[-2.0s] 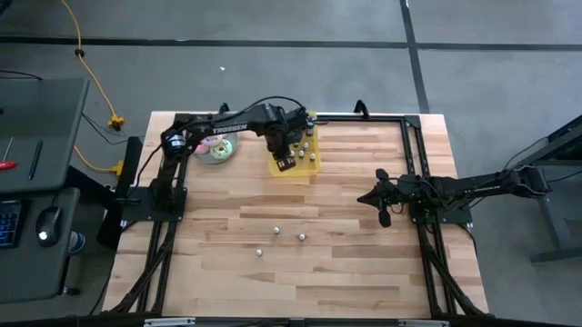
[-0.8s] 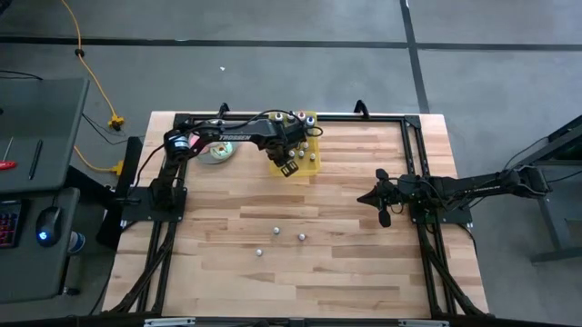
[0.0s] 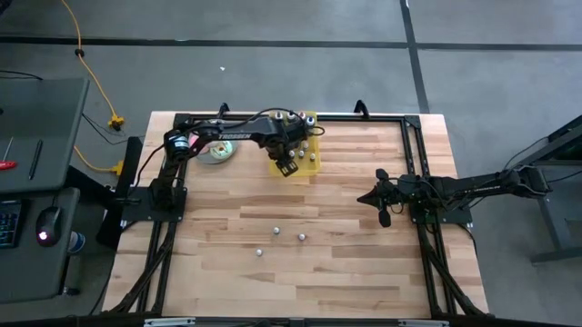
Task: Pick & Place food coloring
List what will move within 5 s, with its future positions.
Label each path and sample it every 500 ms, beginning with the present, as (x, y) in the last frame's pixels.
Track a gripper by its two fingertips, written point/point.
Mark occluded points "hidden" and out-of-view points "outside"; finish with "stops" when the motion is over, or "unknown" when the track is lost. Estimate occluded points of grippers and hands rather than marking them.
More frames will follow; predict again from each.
left gripper: (286, 167)/(276, 156) (294, 156)/(284, 145) (273, 178)/(270, 164) (258, 200)/(260, 186) (247, 219)/(252, 207) (242, 237)/(251, 226) (257, 249)/(266, 239) (256, 255)/(265, 244) (256, 255)/(264, 246) stops

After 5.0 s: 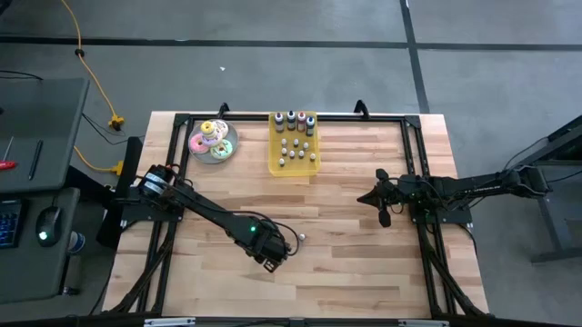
small white-capped food coloring bottle: hidden hidden hidden hidden (221, 193) (240, 184) (251, 178) hidden hidden hidden hidden
left gripper: (256, 254)/(262, 249) (256, 254)/(261, 248) (253, 249)/(258, 244) (237, 225)/(241, 219) (219, 197)/(221, 190) (238, 187)/(239, 180) (258, 170)/(258, 163) (276, 156)/(275, 149) (287, 156)/(285, 149) (290, 161)/(288, 156) (293, 164)/(289, 159)

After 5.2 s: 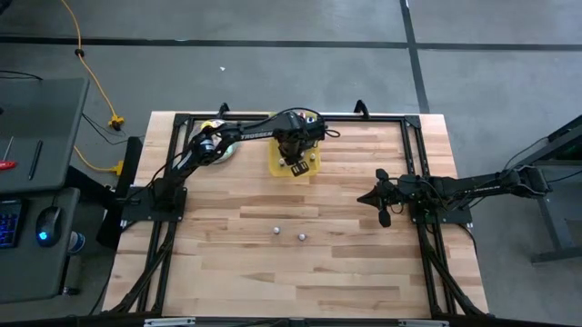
left gripper: (294, 165)/(289, 160) (294, 165)/(289, 160) (295, 166)/(288, 159) (296, 168)/(287, 158) (296, 167)/(286, 156) (295, 159)/(286, 148) (284, 161)/(278, 149) (250, 190)/(249, 177) (238, 222)/(242, 208) (258, 242)/(263, 228) (271, 237)/(276, 223)

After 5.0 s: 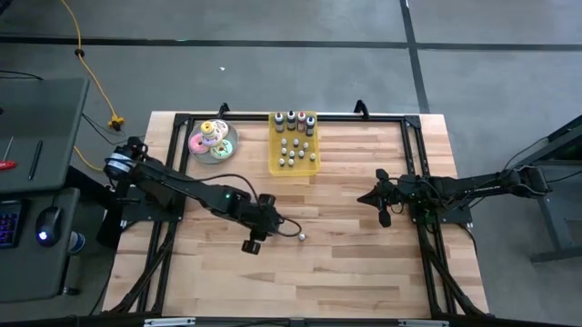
left gripper: (271, 237)/(276, 223) (272, 233)/(276, 219) (274, 235)/(278, 223) (274, 236)/(278, 223) (274, 236)/(278, 223) (274, 236)/(278, 224) (274, 235)/(278, 225) (275, 233)/(277, 227) (274, 233)/(277, 227) (273, 233)/(276, 226) (259, 227)/(262, 220)

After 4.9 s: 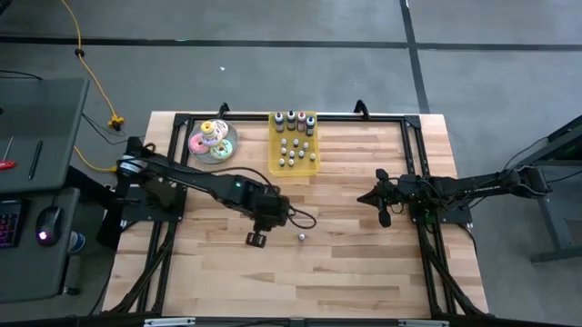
left gripper: (266, 228)/(269, 222) (228, 221)/(232, 215) (224, 207)/(227, 202) (269, 160)/(269, 153) (292, 146)/(288, 141) (301, 159)/(296, 153) (299, 163)/(295, 157) (301, 164)/(297, 159) stops

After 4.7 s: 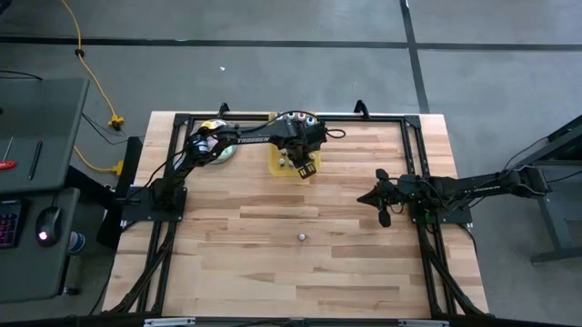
left gripper: (304, 166)/(299, 161) (304, 167)/(299, 160) (306, 168)/(296, 157) (304, 161)/(295, 150) (289, 175)/(285, 162) (268, 200)/(269, 186) (266, 213)/(270, 200) (278, 222)/(282, 209) (289, 231)/(294, 217) (294, 238)/(299, 225) (297, 241)/(302, 228)

